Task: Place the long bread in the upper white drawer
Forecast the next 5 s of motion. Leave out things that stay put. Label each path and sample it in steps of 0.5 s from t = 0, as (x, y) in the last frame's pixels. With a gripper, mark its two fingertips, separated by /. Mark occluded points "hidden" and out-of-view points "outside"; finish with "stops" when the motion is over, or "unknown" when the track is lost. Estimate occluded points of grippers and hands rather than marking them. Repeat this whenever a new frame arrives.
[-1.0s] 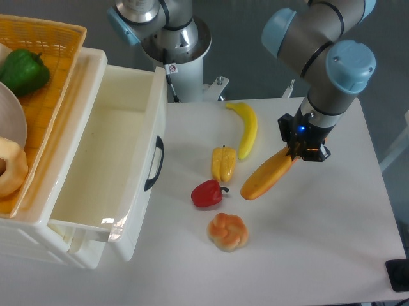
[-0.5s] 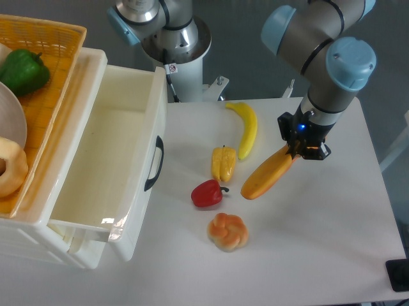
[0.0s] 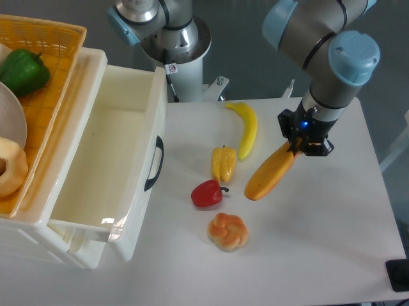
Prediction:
long bread: (272, 170) (266, 157) (258, 134) (227, 127) (192, 123) (158, 118) (132, 130) (120, 149) (122, 173) stops
gripper: (296, 155)/(296, 155) (286, 141)/(286, 141) (274, 110)/(274, 110) (240, 101)/(240, 101) (200, 100)/(200, 100) (166, 93)/(165, 93) (142, 106)/(137, 104) (137, 115)/(122, 110) (135, 118)/(117, 113) (158, 129)/(126, 119) (209, 144)/(165, 133)

